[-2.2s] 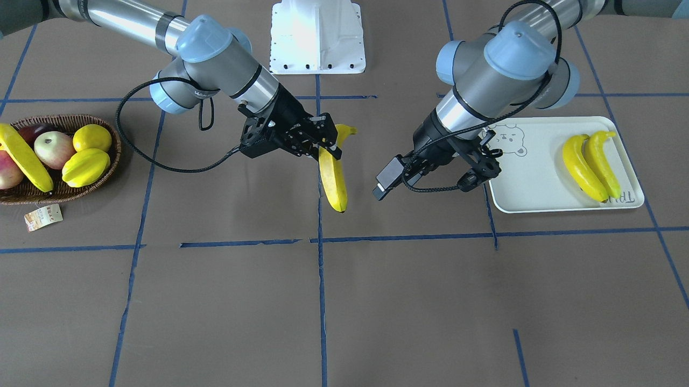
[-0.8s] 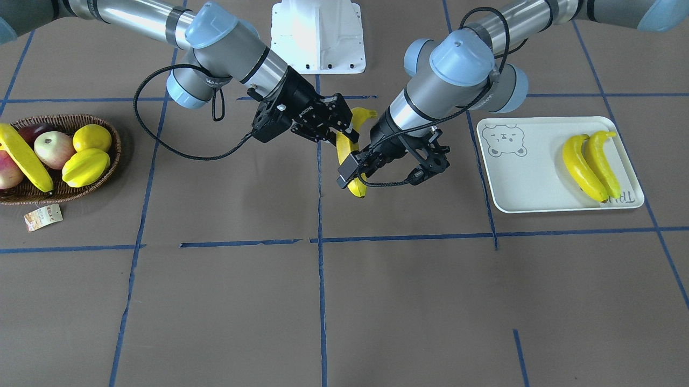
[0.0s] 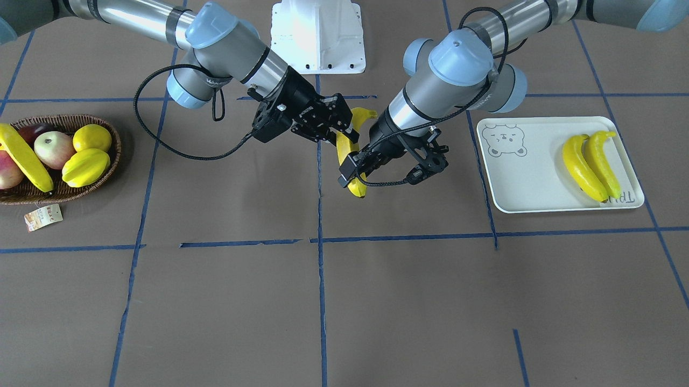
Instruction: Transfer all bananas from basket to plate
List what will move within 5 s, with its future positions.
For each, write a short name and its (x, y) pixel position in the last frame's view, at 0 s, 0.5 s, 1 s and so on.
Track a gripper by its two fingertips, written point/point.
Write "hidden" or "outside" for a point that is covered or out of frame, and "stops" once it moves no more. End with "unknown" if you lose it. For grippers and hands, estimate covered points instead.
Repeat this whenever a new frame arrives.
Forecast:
curved yellow banana: (351, 153) (351, 153) (351, 153) (358, 155) (394, 165) (468, 185) (509, 187) (537, 180) (560, 175) stops
robot's left gripper: (359, 177)/(341, 185) (358, 177)/(341, 184) (354, 179)/(344, 183) (356, 179)/(346, 183) (398, 195)/(389, 201) (492, 216)/(486, 224) (566, 204)/(561, 212) (584, 195)/(579, 203) (584, 184)/(570, 203) (570, 171)/(550, 186) (549, 174)/(527, 187)
robot's right gripper: (359, 143)/(347, 149) (359, 143)/(347, 149) (360, 143)/(346, 149) (362, 140)/(334, 152) (341, 162)/(308, 168) (302, 179)/(264, 179) (251, 172)/(206, 171) (233, 174)/(187, 173) (215, 173)/(168, 172) (148, 142)/(97, 143) (82, 125)/(30, 132)

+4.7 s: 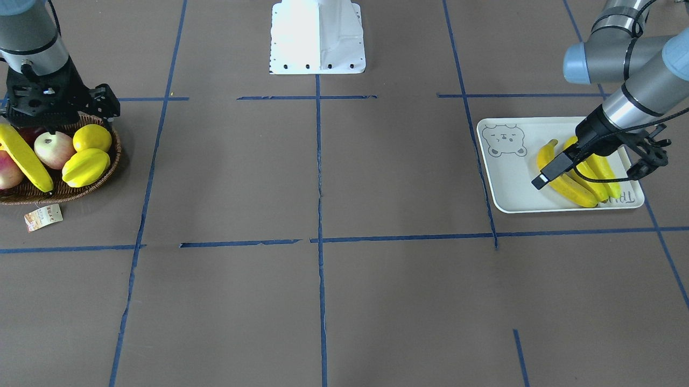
long bright yellow banana: (24, 157) (24, 157) (24, 157) (24, 157) (24, 159) (40, 166) (71, 178) (103, 189) (191, 186) (278, 182) (309, 174)
robot's left gripper: (557, 173)/(536, 186) (545, 174)/(524, 187) (543, 173)/(521, 185) (542, 173)/(520, 185) (540, 174)/(518, 186) (538, 174)/(516, 186) (525, 176)/(501, 187) (480, 176)/(454, 185) (435, 172)/(408, 183) (389, 171)/(362, 182) (357, 179)/(333, 191)
robot's right gripper: (112, 129)/(60, 132) (56, 127)/(6, 138) (33, 135)/outside (28, 139)/outside (24, 140)/(4, 148) (22, 136)/(2, 144) (49, 154)/(28, 163) (132, 159)/(112, 167) (220, 156)/(203, 163) (294, 158)/(278, 165) (331, 144)/(317, 152)

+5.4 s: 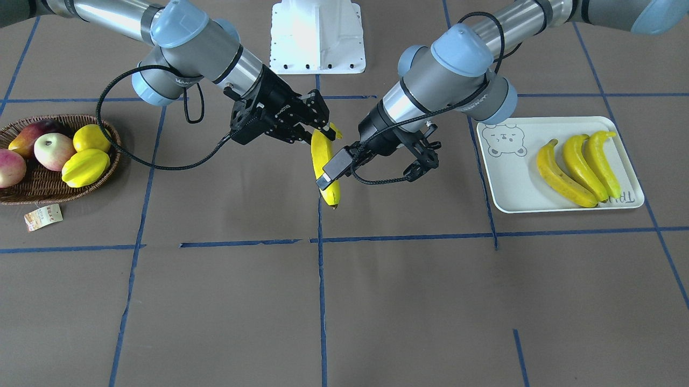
long bright yellow banana: (324, 166) (326, 164) (328, 164) (340, 168) (352, 172) (416, 175) (491, 178) (543, 180) stops
robot's left gripper: (340, 175)/(317, 187) (331, 172)/(310, 183) (322, 176)/(312, 181) (326, 179)/(317, 183) (368, 195)/(361, 201) (450, 218)/(444, 225) (525, 205)/(519, 212) (550, 191)/(544, 198) (562, 180)/(545, 196) (619, 172)/(594, 182) outside/(666, 159)
robot's right gripper: (336, 140)/(322, 148) (337, 139)/(323, 147) (337, 139)/(323, 147) (343, 133)/(312, 149) (324, 156)/(289, 165) (284, 171)/(244, 173) (226, 173)/(179, 174) (201, 178)/(153, 180) (195, 180)/(146, 182) (142, 184)/(90, 188) (36, 178)/outside

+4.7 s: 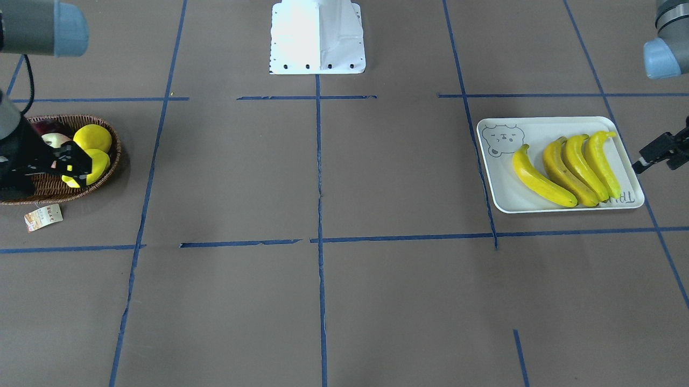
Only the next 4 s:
robot's left gripper: (662, 168)/(631, 172) outside/(684, 144) outside outside outside outside stops
robot's right gripper: (89, 184)/(32, 192) outside outside outside stops

